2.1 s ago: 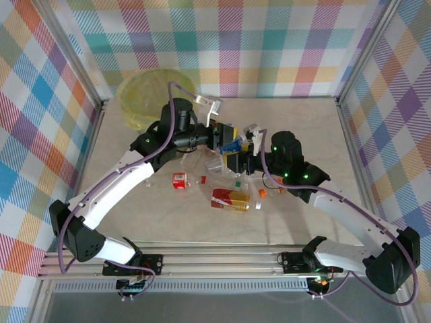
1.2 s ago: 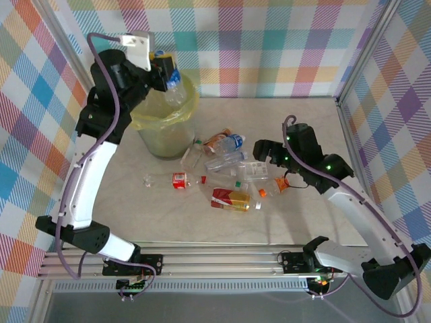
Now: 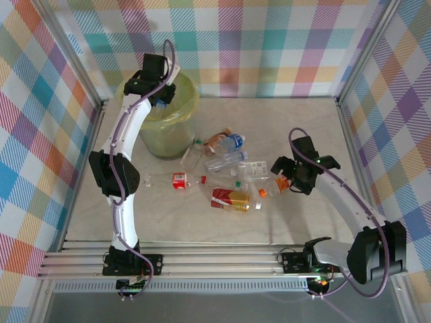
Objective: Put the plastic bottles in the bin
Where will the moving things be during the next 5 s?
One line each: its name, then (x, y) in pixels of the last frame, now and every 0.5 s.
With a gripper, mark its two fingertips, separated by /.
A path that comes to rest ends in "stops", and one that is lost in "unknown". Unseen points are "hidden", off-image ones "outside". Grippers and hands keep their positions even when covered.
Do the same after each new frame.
bottle with orange label and cap: (278, 186) (278, 186) (279, 187) (278, 185) (276, 176) (273, 167) (258, 157) (243, 152) (239, 151) (228, 141) (191, 103)
robot's left gripper: (162, 86)/(168, 89) (159, 85)/(172, 93) (157, 79)/(175, 86) (150, 73)/(175, 75) (164, 89)/(187, 87) (208, 129)/(228, 136) (235, 150)/(253, 161) (235, 151)/(254, 161) (237, 155)/(247, 160) (232, 153)/(242, 157) (198, 123)/(210, 127)
robot's right gripper: (278, 171)/(299, 184) (278, 175)/(297, 190) (279, 177)/(296, 191) (283, 180)/(295, 191) (285, 173)/(295, 183) (288, 144)/(298, 153) (255, 139)/(266, 146) (241, 136)/(252, 142) (236, 135)/(247, 140) (236, 125)/(257, 134) (258, 124)/(281, 132)

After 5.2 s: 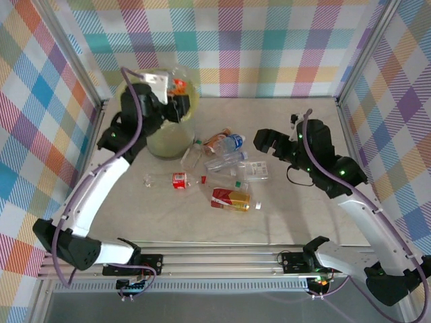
bottle with orange label and cap: (176, 88) (164, 73) (160, 88) (166, 104) hidden hidden hidden hidden hidden hidden hidden
robot's left gripper: (173, 94)/(186, 96) (157, 79)/(169, 80) (154, 90)/(166, 92) (155, 97)/(169, 101) (153, 97)/(171, 102) (124, 78)/(151, 76) (113, 153)/(131, 135) (142, 188)/(154, 168) (157, 190)/(169, 170) (161, 192)/(172, 172) (160, 192)/(169, 175)
robot's right gripper: (258, 136)/(281, 143) (255, 145)/(279, 152) (256, 148)/(279, 156) (266, 154)/(291, 163) (266, 159)/(292, 167) (266, 158)/(291, 164) (266, 158)/(292, 163) (263, 160)/(289, 165) (263, 163)/(289, 168) stops

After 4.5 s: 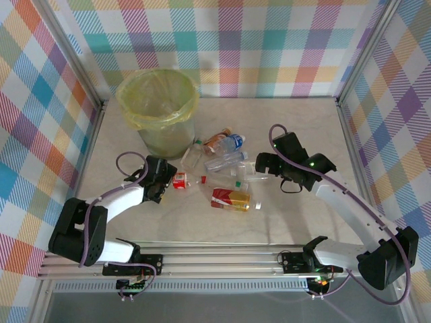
clear bottle with red label and cap: (173, 180) (171, 185) (160, 185) (138, 173) (134, 106) (132, 54) (141, 61) (148, 78) (150, 93) (151, 104) (151, 104)
robot's left gripper: (161, 192)/(172, 172) (160, 192)/(169, 176) (151, 187)/(157, 176) (126, 171)/(135, 161) (107, 110)/(121, 102) (125, 41)/(144, 41) (134, 49)/(149, 52) (141, 73)/(156, 76) (142, 78)/(163, 82) (134, 70)/(160, 74) (125, 61)/(155, 64)
robot's right gripper: (262, 163)/(288, 167) (260, 163)/(286, 168) (260, 164)/(285, 168) (257, 164)/(282, 168) (254, 162)/(279, 167) (253, 162)/(277, 167) (253, 163)/(276, 169) (252, 163)/(275, 169) stops

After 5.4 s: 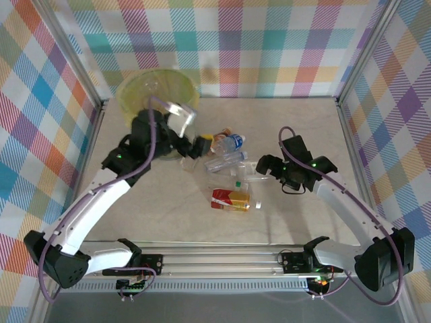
bottle with red and gold label: (234, 201) (234, 201) (234, 201) (234, 201) (234, 201) (234, 201) (235, 203) (237, 205) (237, 205) (235, 189) (221, 156)
robot's left gripper: (188, 119)/(210, 136) (222, 174)/(229, 199) (231, 184)/(234, 209) (231, 184)/(234, 209) (230, 186)/(233, 210) (228, 188)/(231, 212) (228, 191)/(231, 216) (231, 197)/(234, 220) (232, 200)/(235, 216) (231, 185)/(237, 201) (196, 125)/(211, 135)
robot's right gripper: (262, 168)/(284, 178) (274, 173)/(295, 186) (274, 175)/(295, 188) (273, 174)/(294, 187) (273, 174)/(293, 187) (272, 174)/(292, 187) (272, 173)/(292, 187) (272, 174)/(292, 187) (272, 173)/(293, 186) (274, 171)/(295, 184) (272, 158)/(293, 170)

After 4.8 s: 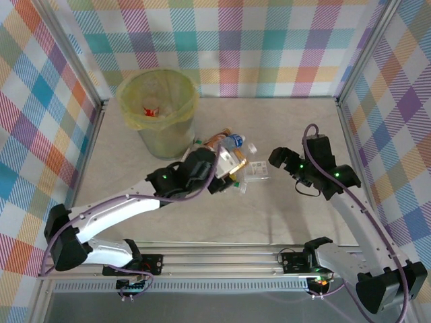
bottle with red and gold label: (231, 164) (202, 139) (173, 114) (147, 91) (160, 87) (168, 98) (171, 109) stops
robot's left gripper: (221, 159)/(231, 174) (163, 89)/(181, 93) (135, 83)/(152, 82) (135, 93)/(150, 90) (148, 85)/(164, 84) (155, 91)/(176, 92) (149, 86)/(173, 87) (168, 95)/(194, 102) (207, 152)/(223, 173) (216, 167)/(221, 190) (221, 166)/(224, 189)
robot's right gripper: (274, 158)/(295, 170) (271, 159)/(292, 171) (269, 160)/(289, 172) (267, 161)/(287, 173) (267, 161)/(287, 172) (268, 161)/(288, 173) (268, 161)/(288, 173) (269, 164)/(290, 176) (269, 167)/(291, 179) stops

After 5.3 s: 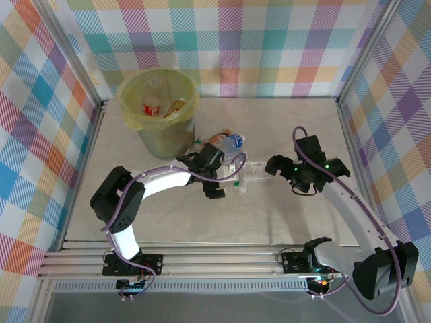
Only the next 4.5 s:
clear bottle with green and white label: (225, 184) (225, 184) (224, 185) (219, 175) (198, 140) (177, 104) (161, 80) (162, 90) (163, 101) (164, 107)
robot's left gripper: (219, 170)/(222, 191) (216, 175)/(219, 195) (214, 184)/(216, 196) (210, 175)/(214, 188) (181, 126)/(194, 135) (150, 88)/(165, 90) (156, 88)/(170, 90) (156, 91)/(176, 94) (151, 90)/(173, 91) (147, 95)/(174, 96)
robot's right gripper: (270, 169)/(292, 181) (270, 169)/(292, 181) (270, 172)/(291, 184) (268, 170)/(289, 182) (267, 168)/(288, 180) (267, 168)/(288, 180) (267, 168)/(288, 180) (267, 168)/(288, 180) (267, 168)/(288, 180) (260, 156)/(281, 165)

